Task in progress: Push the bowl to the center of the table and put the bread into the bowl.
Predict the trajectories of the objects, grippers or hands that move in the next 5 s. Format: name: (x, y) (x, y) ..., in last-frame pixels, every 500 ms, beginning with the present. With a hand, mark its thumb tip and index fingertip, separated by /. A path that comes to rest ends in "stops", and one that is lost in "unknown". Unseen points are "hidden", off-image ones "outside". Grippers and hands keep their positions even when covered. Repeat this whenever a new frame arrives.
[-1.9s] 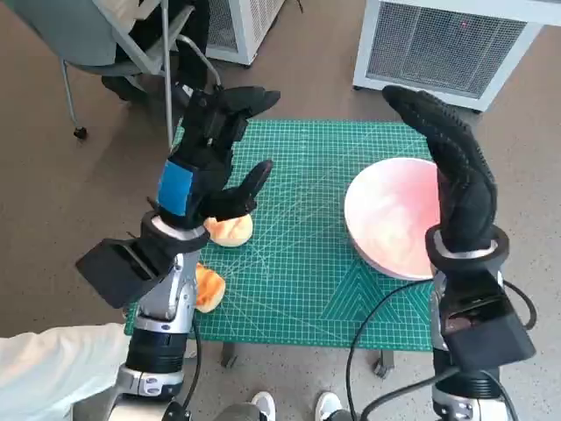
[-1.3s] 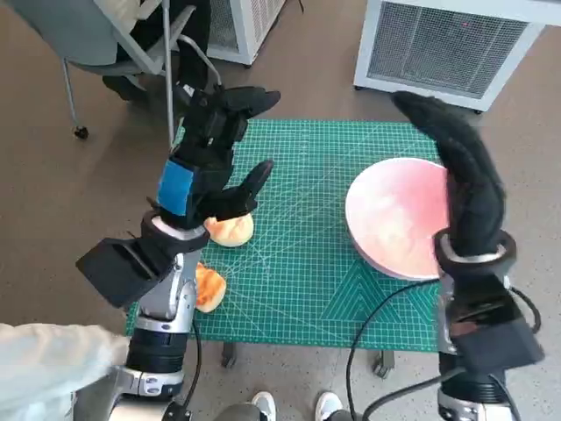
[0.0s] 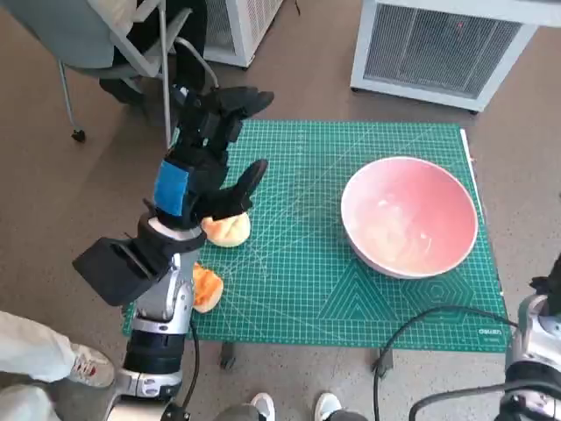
pink bowl: (410, 218) (410, 218) (410, 218) (382, 209) (354, 205) (340, 204) stops
left: (266, 162)/(273, 96) (258, 160)/(265, 94) (252, 158)/(258, 90) (242, 162)/(247, 95) (232, 165)/(234, 99) (217, 169)/(218, 105) (175, 196)/(183, 130) (153, 229)/(174, 165) (156, 257)/(191, 200) (159, 285)/(207, 234) (173, 301)/(220, 255)
right: (559, 206)/(559, 206) (554, 191)/(525, 185) (519, 183)/(475, 180) (483, 167)/(435, 168) (452, 153)/(405, 157) (443, 137)/(396, 142) (491, 101)/(424, 80) (518, 91)/(434, 48) (510, 109)/(418, 56) (502, 126)/(403, 63) (500, 136)/(399, 68)

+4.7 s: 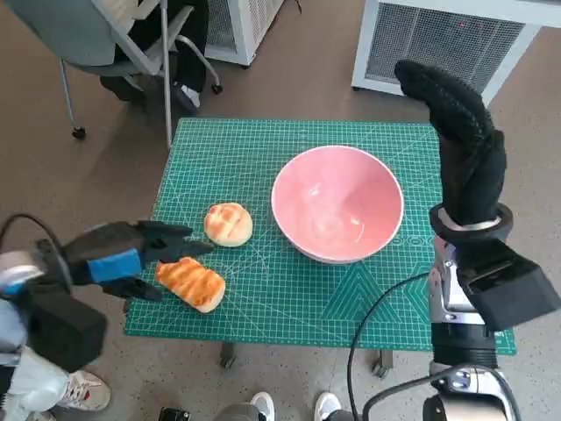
long striped bread: (190, 280) (190, 280) (191, 280) (189, 273) (217, 232) (267, 171) (322, 166) (337, 190) (320, 219) (323, 225) (332, 225)
left: (160, 296)/(213, 248) (181, 304)/(225, 259) (188, 303)/(227, 264) (184, 298)/(222, 262) (210, 260)/(253, 219) (256, 202)/(309, 153) (310, 195)/(363, 155) (318, 209)/(378, 178) (317, 206)/(378, 157) (283, 199)/(339, 142) (242, 193)/(291, 131)
right: (499, 133)/(397, 66) (500, 137)/(400, 70) (504, 142)/(404, 72) (504, 143)/(405, 73) (504, 144)/(405, 74) (504, 145)/(405, 75) (509, 154)/(408, 80) (524, 165)/(421, 85) (530, 170)/(428, 88) stops

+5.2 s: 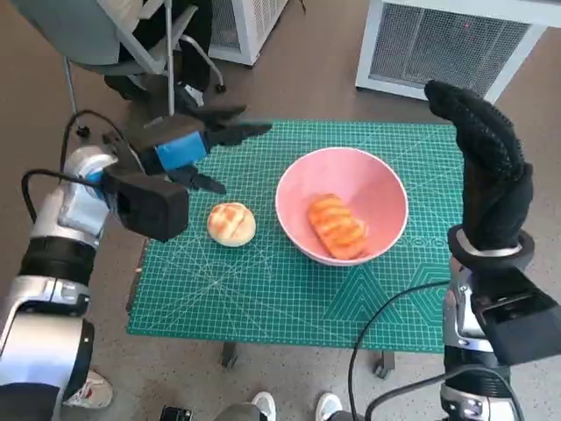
round bread bun: (228, 225) (228, 225) (228, 225) (228, 225) (226, 221) (225, 217) (241, 161) (295, 148) (323, 162) (344, 182) (364, 201)
left: (225, 190)/(272, 127) (222, 204)/(268, 150) (219, 218)/(265, 173) (216, 232)/(261, 196) (215, 231)/(255, 202) (214, 230)/(249, 208) (238, 182)/(268, 150) (291, 174)/(325, 139) (309, 192)/(352, 147) (315, 209)/(365, 151) (321, 189)/(360, 111)
right: (529, 165)/(427, 87) (530, 165)/(427, 86) (531, 164)/(427, 85) (533, 164)/(428, 84) (533, 164)/(427, 84) (534, 163)/(427, 84) (530, 163)/(424, 85) (522, 169)/(418, 87) stops

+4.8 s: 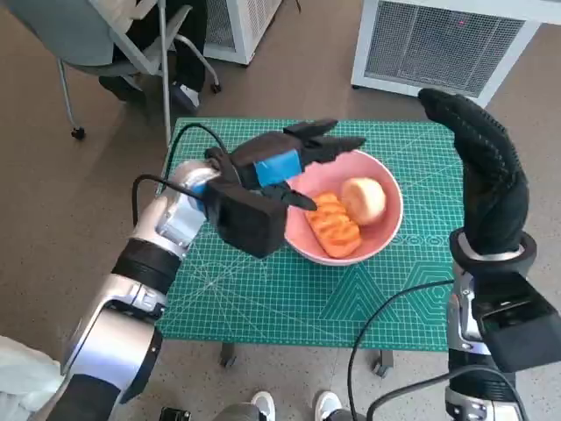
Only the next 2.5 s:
left: (316, 208)/(365, 140) (321, 167)/(346, 76) (303, 153)/(306, 61) (288, 156)/(292, 69) (282, 157)/(287, 74) (280, 153)/(285, 70)
right: (523, 175)/(420, 93) (527, 167)/(421, 82) (529, 153)/(418, 66) (523, 143)/(410, 61) stops

